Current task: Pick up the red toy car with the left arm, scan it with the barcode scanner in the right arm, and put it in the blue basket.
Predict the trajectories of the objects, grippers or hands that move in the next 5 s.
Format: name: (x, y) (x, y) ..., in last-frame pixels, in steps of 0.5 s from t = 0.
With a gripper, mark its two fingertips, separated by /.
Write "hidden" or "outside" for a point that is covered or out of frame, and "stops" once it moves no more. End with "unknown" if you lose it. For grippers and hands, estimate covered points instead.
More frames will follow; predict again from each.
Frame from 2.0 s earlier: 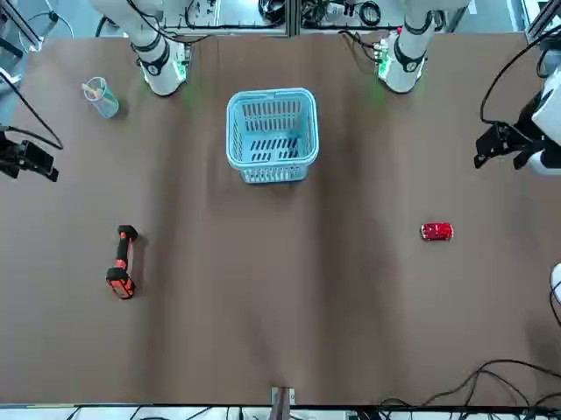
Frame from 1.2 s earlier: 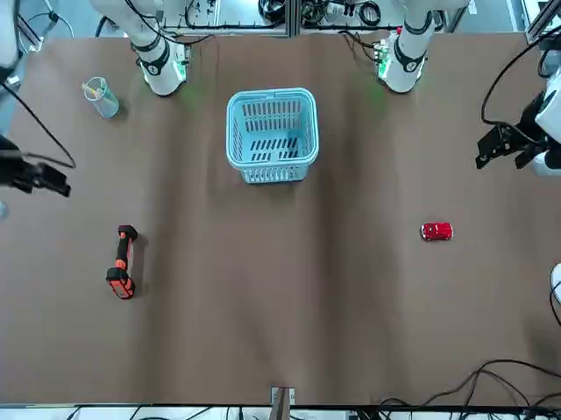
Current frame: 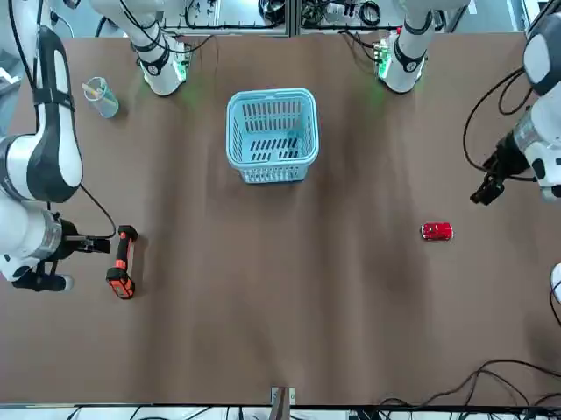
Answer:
red toy car: (437, 231) (437, 231) (437, 231) (437, 231) (437, 231) (437, 230) (429, 232) (410, 239) (387, 243) (360, 238) (331, 223)
left gripper: (109, 252)/(110, 241) (111, 266)/(113, 255) (120, 272)/(123, 260) (128, 265)/(131, 255) (131, 258)/(135, 248) (132, 254)/(139, 246) (131, 253)/(137, 246) (128, 254)/(135, 247) (126, 255)/(132, 248) (126, 255)/(132, 248) (133, 248)/(138, 240)
right gripper: (484, 205)/(472, 199) (472, 228)/(458, 220) (463, 236)/(454, 227) (458, 245)/(452, 228) (451, 248)/(446, 225) (449, 246)/(444, 223) (440, 247)/(436, 225) (419, 254)/(416, 231) (396, 258)/(394, 234) (369, 253)/(367, 229) (340, 238)/(339, 215)

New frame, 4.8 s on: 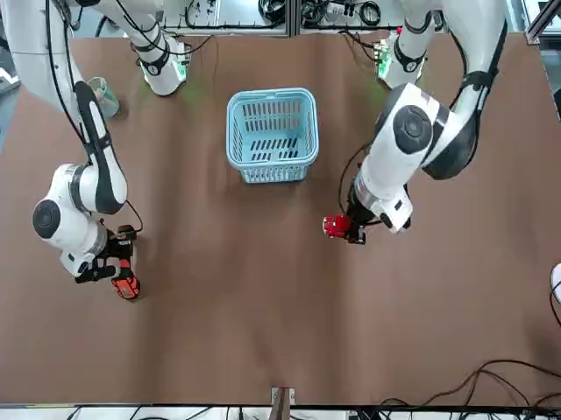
red toy car: (342, 228) (315, 217) (302, 215) (297, 215) (295, 213) (294, 211) (294, 210) (292, 210) (286, 183) (281, 144) (278, 123)
black and orange barcode scanner: (125, 264) (141, 250) (175, 229) (202, 204) (220, 184) (238, 174) (238, 177) (200, 202) (134, 219) (75, 232) (79, 259)
left gripper: (126, 255)/(132, 248) (143, 239)/(146, 229) (178, 217)/(179, 208) (202, 192)/(201, 183) (218, 177)/(215, 167) (234, 169)/(231, 159) (235, 172)/(232, 162) (198, 193)/(196, 183) (136, 207)/(136, 196) (82, 214)/(83, 203) (85, 244)/(87, 234)
right gripper: (352, 242)/(350, 219) (324, 231)/(323, 209) (310, 229)/(310, 207) (305, 229)/(305, 207) (302, 226)/(302, 205) (301, 224)/(301, 203) (301, 224)/(301, 203) (299, 223)/(299, 202) (291, 197)/(292, 176) (285, 155)/(286, 135) (282, 133)/(284, 115)

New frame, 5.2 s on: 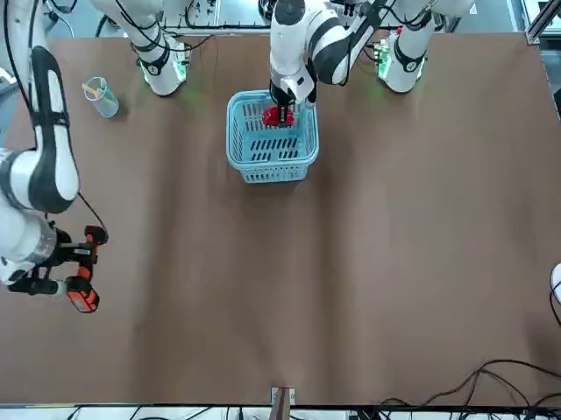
red toy car: (278, 117) (274, 136) (269, 142) (268, 148) (268, 149) stops
black and orange barcode scanner: (86, 271) (108, 277) (117, 279) stops
left gripper: (92, 259)/(94, 249) (113, 265)/(116, 256) (121, 267)/(125, 259) (122, 268)/(126, 260) (122, 268)/(126, 260) (127, 270)/(132, 260) (117, 269)/(119, 257) (87, 249)/(89, 238) (63, 216)/(66, 207) (58, 189)/(61, 180) (58, 163)/(61, 154)
right gripper: (281, 127)/(283, 108) (276, 144)/(279, 127) (268, 150)/(273, 134) (267, 156)/(271, 140) (266, 157)/(271, 141) (266, 159)/(272, 140) (266, 159)/(272, 140) (269, 160)/(265, 146) (268, 150)/(262, 141) (294, 161)/(286, 152) (326, 177)/(317, 167)

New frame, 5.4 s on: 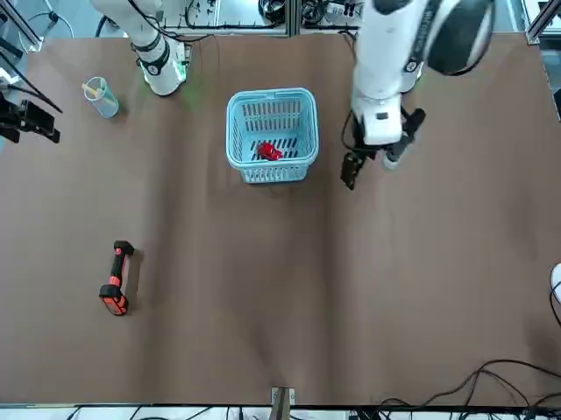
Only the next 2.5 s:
left gripper: (57, 143)/(60, 133) (65, 158)/(69, 148) (73, 167)/(76, 158) stops
right gripper: (352, 190)/(342, 178) (407, 171)/(401, 160) (454, 151)/(451, 140) (472, 145)/(470, 135) (471, 154)/(469, 144) (471, 160)/(469, 150)

